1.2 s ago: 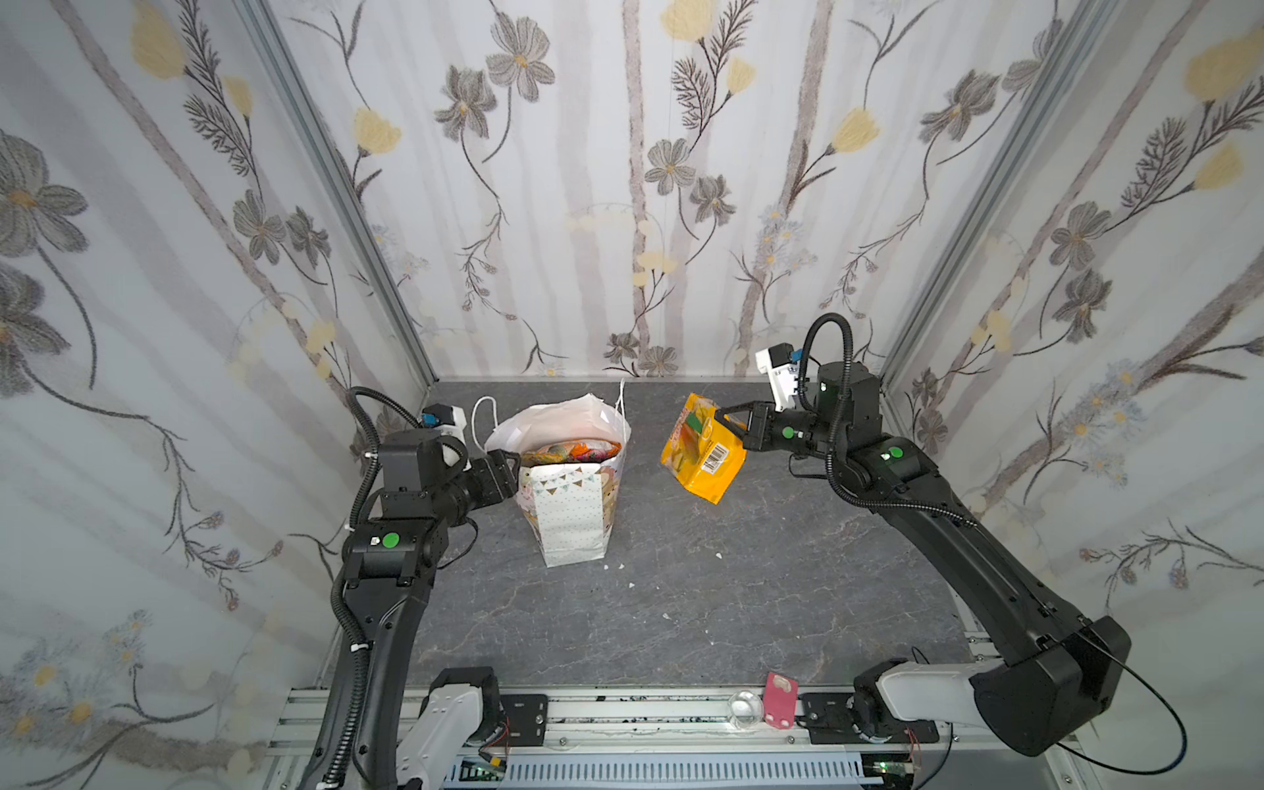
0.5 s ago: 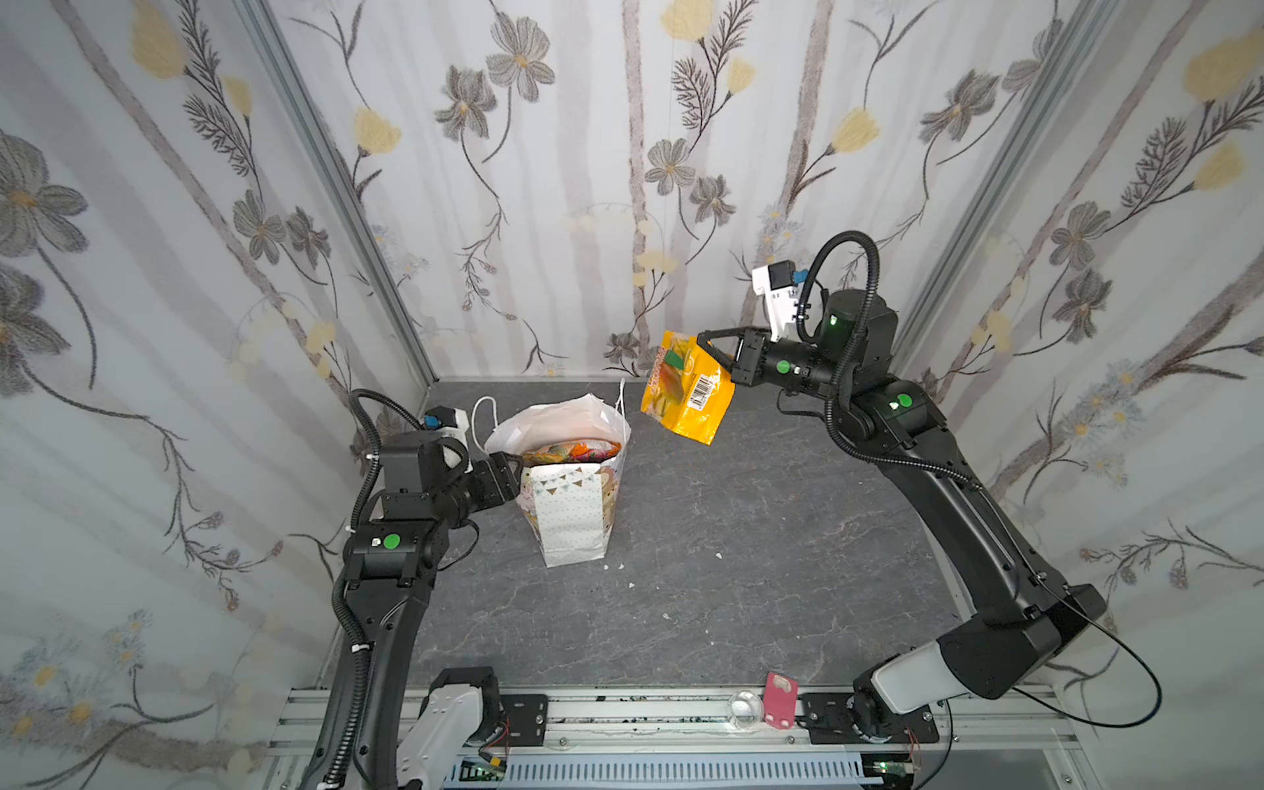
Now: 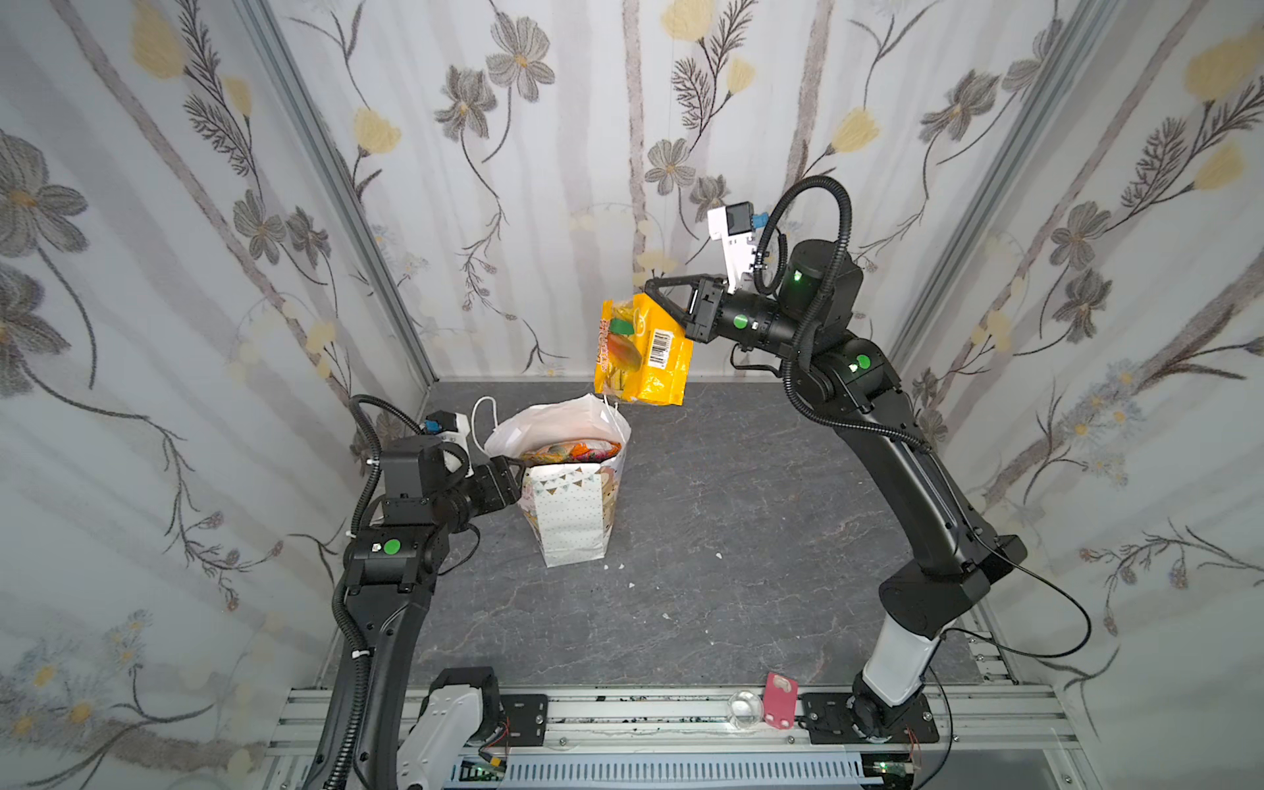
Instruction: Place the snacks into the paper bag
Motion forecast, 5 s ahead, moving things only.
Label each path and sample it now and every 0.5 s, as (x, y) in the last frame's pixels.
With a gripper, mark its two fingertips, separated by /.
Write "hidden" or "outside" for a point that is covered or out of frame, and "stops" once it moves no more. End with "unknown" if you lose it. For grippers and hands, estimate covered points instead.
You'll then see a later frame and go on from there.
yellow snack pouch: (644, 352) (600, 363) (584, 380) (573, 406) (563, 424) (572, 430) (584, 434) (585, 434) (585, 434) (580, 439) (576, 441)
robot's left gripper: (487, 474)/(521, 464) (488, 474)/(522, 464) (487, 474)/(521, 464) (485, 474)/(520, 464) (485, 475)/(520, 465) (484, 471)/(519, 461) (483, 443)/(520, 437) (522, 417)/(557, 418) (541, 426)/(576, 428) (549, 416)/(584, 416) (559, 429)/(590, 430)
robot's right gripper: (647, 286)/(648, 286) (597, 294)/(598, 293) (574, 315)/(574, 315) (555, 355)/(555, 355) (539, 378)/(540, 378) (559, 383)/(562, 382) (568, 360)/(589, 352) (636, 427)/(672, 414) (623, 413)/(633, 409) (623, 413)/(624, 413) (612, 420)/(613, 420)

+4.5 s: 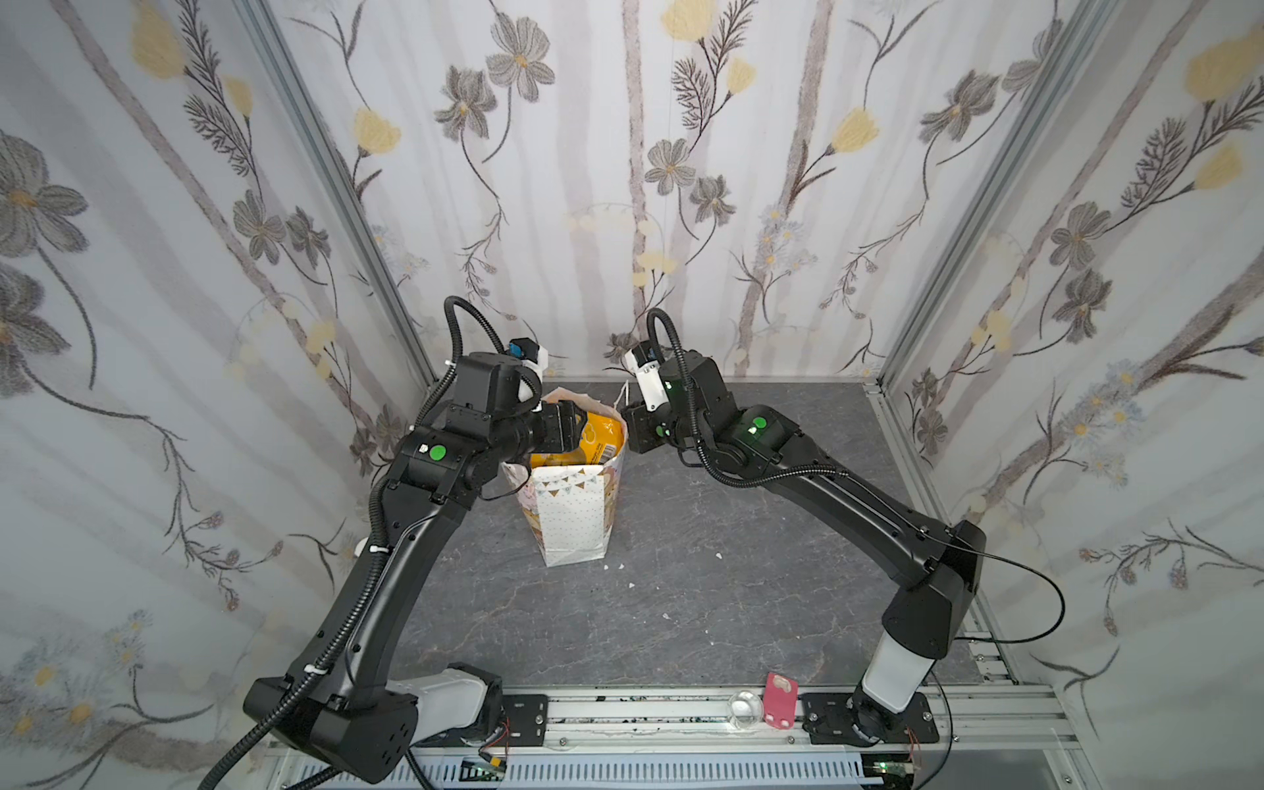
yellow snack pouch: (581, 438) (576, 441) (573, 444) (571, 446) (574, 446) (608, 442) (648, 442) (660, 444) stops
white patterned paper bag: (571, 474) (567, 477) (563, 478) (563, 478) (566, 478) (603, 475) (641, 474) (652, 474) stops
robot's left gripper: (549, 417)/(584, 417) (558, 428)/(590, 429) (566, 449)/(596, 451) (562, 404)/(601, 405) (562, 431)/(597, 433) (513, 398)/(560, 395) (459, 378)/(507, 367) (392, 453)/(443, 423) (402, 525)/(441, 488) (431, 507)/(476, 485) (481, 489)/(528, 483)
robot's right gripper: (623, 412)/(624, 411) (613, 419)/(613, 419) (607, 424)/(608, 424) (608, 423)/(609, 422) (612, 421)/(612, 421) (676, 399)/(677, 398) (723, 420)/(724, 419) (745, 404)/(789, 400) (826, 480)/(871, 494) stops

